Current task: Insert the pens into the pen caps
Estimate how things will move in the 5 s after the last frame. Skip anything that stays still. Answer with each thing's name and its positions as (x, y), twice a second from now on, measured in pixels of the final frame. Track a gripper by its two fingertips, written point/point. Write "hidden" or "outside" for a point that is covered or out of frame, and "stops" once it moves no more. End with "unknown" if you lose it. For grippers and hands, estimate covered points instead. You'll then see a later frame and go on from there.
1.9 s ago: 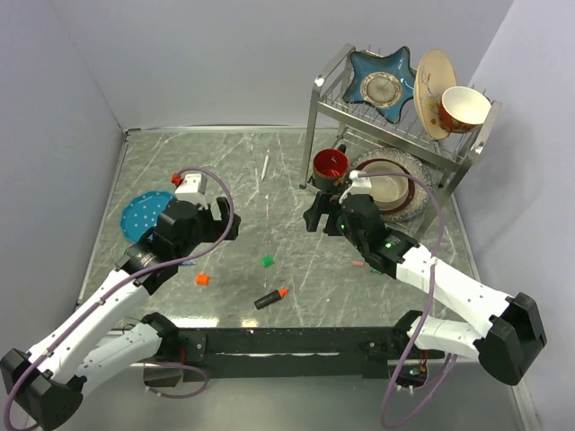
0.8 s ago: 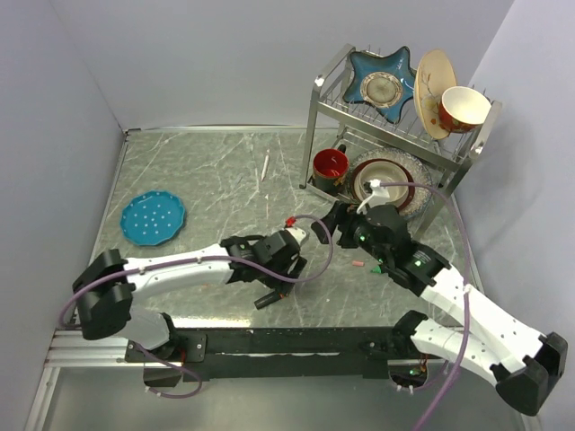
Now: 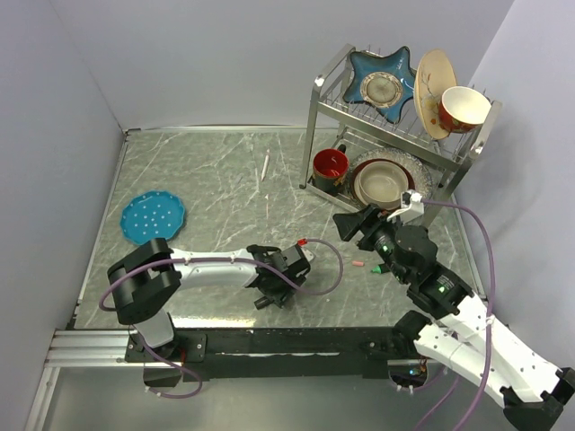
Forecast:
black highlighter with orange tip: (270, 298) (270, 299) (281, 249) (281, 231) (280, 223) (279, 225) (279, 228) (289, 233) (304, 233) (312, 233) (313, 233)
robot's left gripper: (268, 290)/(281, 302) (273, 292)/(279, 298) (280, 242)/(287, 243) (281, 215)/(288, 213) (277, 216)/(285, 214) (277, 218)/(284, 216) (272, 223)/(285, 219) (241, 215)/(264, 198) (207, 264)/(216, 248) (202, 277)/(208, 259) (197, 286)/(203, 268)
robot's right gripper: (335, 215)/(356, 220) (338, 213)/(358, 219) (339, 224)/(358, 226) (301, 246)/(317, 243) (280, 241)/(295, 237) (275, 233)/(285, 230) (277, 232)/(277, 232) (288, 239)/(290, 238) (302, 236)/(304, 236) (309, 237)/(311, 237) (310, 237)/(313, 236)

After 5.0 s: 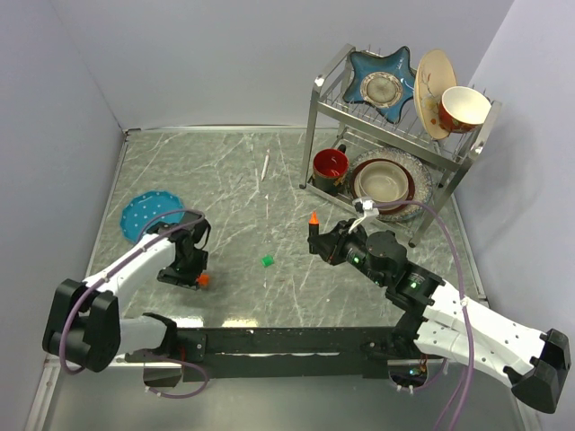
black highlighter with orange tip: (314, 233) (315, 233) (309, 239) (278, 262) (250, 267) (238, 263) (234, 260) (231, 255) (231, 250) (236, 249) (236, 253)
orange highlighter cap: (202, 279) (202, 280) (202, 285) (212, 247) (220, 232) (225, 232) (225, 237) (224, 238) (224, 231) (229, 228) (230, 232)
robot's left gripper: (197, 288)/(203, 270) (198, 291)/(204, 275) (199, 288)/(202, 282) (209, 249)/(213, 244) (220, 232)/(225, 228) (224, 233)/(228, 229) (223, 237)/(228, 234) (224, 239)/(229, 236) (218, 244)/(233, 236) (229, 237)/(237, 239) (235, 240)/(238, 243)
robot's right gripper: (310, 237)/(313, 237) (312, 237)/(314, 236) (306, 242)/(308, 242) (277, 267)/(279, 266) (244, 272)/(246, 271) (236, 268)/(238, 267) (232, 264)/(234, 263) (230, 258)/(232, 257) (229, 255)/(231, 253) (233, 254)/(234, 252) (232, 258)/(233, 256)

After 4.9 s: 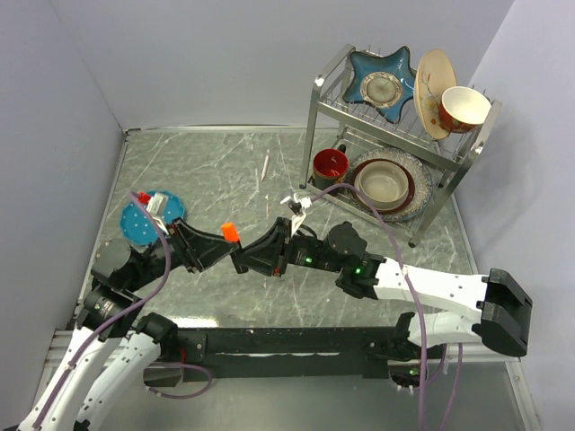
black highlighter with orange tip: (236, 252) (236, 253) (239, 255) (239, 261) (237, 265) (241, 262) (249, 253) (257, 246) (267, 243) (271, 242) (250, 256)
orange highlighter cap: (230, 232) (230, 232) (232, 234) (232, 243) (231, 251) (234, 250) (243, 241) (253, 233) (264, 227) (271, 224) (250, 240)
robot's left gripper: (234, 239)/(238, 242) (237, 242)/(237, 242) (235, 241)/(239, 245) (231, 229)/(238, 239) (235, 235)/(236, 237) (236, 235)/(237, 237) (244, 233)/(245, 235) (259, 224)/(260, 226) (266, 219)/(267, 221) (275, 216)/(278, 217) (250, 235)/(253, 234)
robot's right gripper: (233, 258)/(234, 255) (231, 262)/(232, 256) (229, 272)/(230, 270) (232, 280)/(232, 277) (232, 285)/(232, 282) (237, 280)/(238, 277) (250, 274)/(250, 271) (254, 266)/(254, 263) (262, 256)/(262, 254) (278, 243)/(283, 227) (301, 253)/(312, 234)

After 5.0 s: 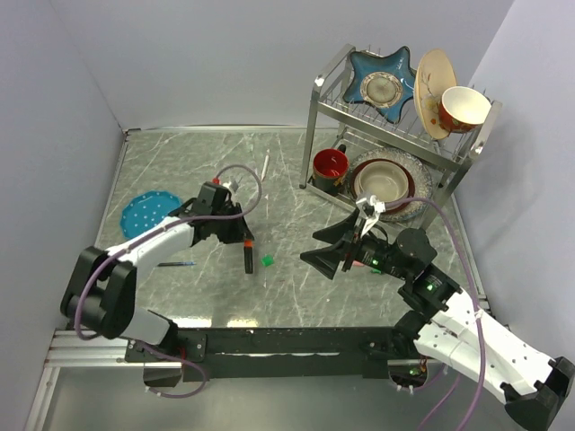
thin white pen: (265, 165) (265, 165) (265, 165) (265, 165) (265, 165) (265, 165) (265, 165) (267, 169) (258, 191) (258, 216) (264, 224)
robot's left gripper: (249, 239)/(252, 238) (245, 247)/(250, 245) (233, 233)/(250, 229) (229, 171)/(248, 166) (251, 155)/(266, 153) (260, 162)/(271, 161) (262, 166)/(269, 166) (265, 170)/(267, 170) (257, 194)/(258, 194) (257, 224)/(258, 224) (263, 224)/(264, 224)
robot's right gripper: (301, 253)/(313, 234) (304, 249)/(317, 231) (307, 246)/(323, 232) (311, 243)/(328, 232) (314, 240)/(330, 230) (316, 237)/(333, 228) (317, 236)/(334, 226) (319, 234)/(336, 224) (320, 234)/(337, 224) (311, 233)/(329, 225) (310, 228)/(328, 223)

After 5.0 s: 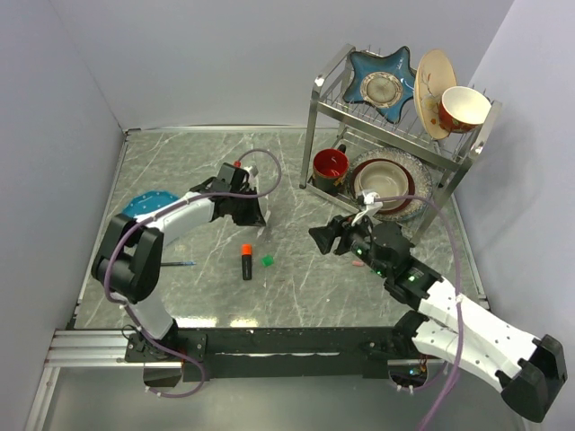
thin white pen: (264, 224) (266, 224) (268, 228) (270, 231) (273, 232) (284, 244) (271, 227) (266, 221) (264, 217) (262, 215) (247, 221)
robot's left gripper: (263, 224)/(264, 224) (267, 225)/(268, 225) (267, 230)/(268, 230) (270, 232)/(271, 232) (272, 231)/(273, 231) (254, 188)/(276, 187) (251, 197)/(264, 208) (262, 206)/(270, 218) (266, 220)/(269, 226) (265, 222)/(266, 223) (251, 220)/(253, 221)
robot's right gripper: (310, 229)/(328, 223) (301, 212)/(321, 193) (282, 229)/(293, 207) (274, 230)/(280, 212) (274, 225)/(274, 225) (267, 239)/(267, 238) (259, 235)/(260, 233) (257, 235)/(257, 233) (254, 237)/(255, 235) (251, 239)/(252, 235) (283, 229)/(290, 229)

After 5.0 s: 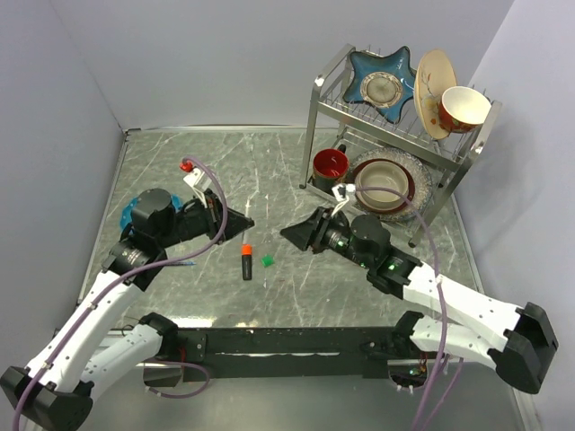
thin white pen: (246, 221) (239, 232) (242, 237) stops
robot's left gripper: (251, 220)/(253, 221) (243, 231)/(245, 232) (246, 235)/(248, 237) stops
robot's right gripper: (282, 230)/(289, 229) (345, 228)/(355, 239) (360, 249)/(366, 262) (361, 252)/(364, 265) (359, 255)/(362, 268) (358, 257)/(361, 269) (360, 266)/(360, 268) (326, 263)/(328, 264) (313, 260)/(316, 261) stops

